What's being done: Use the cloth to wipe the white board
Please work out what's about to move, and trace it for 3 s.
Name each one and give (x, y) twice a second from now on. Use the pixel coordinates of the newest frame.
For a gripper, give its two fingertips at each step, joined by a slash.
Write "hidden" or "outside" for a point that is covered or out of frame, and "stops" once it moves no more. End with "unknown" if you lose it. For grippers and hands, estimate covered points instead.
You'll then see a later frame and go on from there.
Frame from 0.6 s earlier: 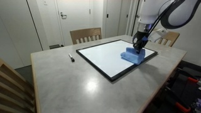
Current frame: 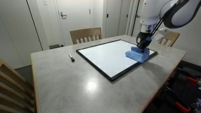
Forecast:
blue cloth: (138, 55) (141, 53) (144, 51) (146, 50) stops
gripper: (142, 52)/(142, 52) (148, 51)/(147, 52) (150, 50)/(150, 50) (150, 47)/(149, 47) (149, 46)/(147, 48) (149, 42)/(144, 46) (149, 35)/(143, 40)

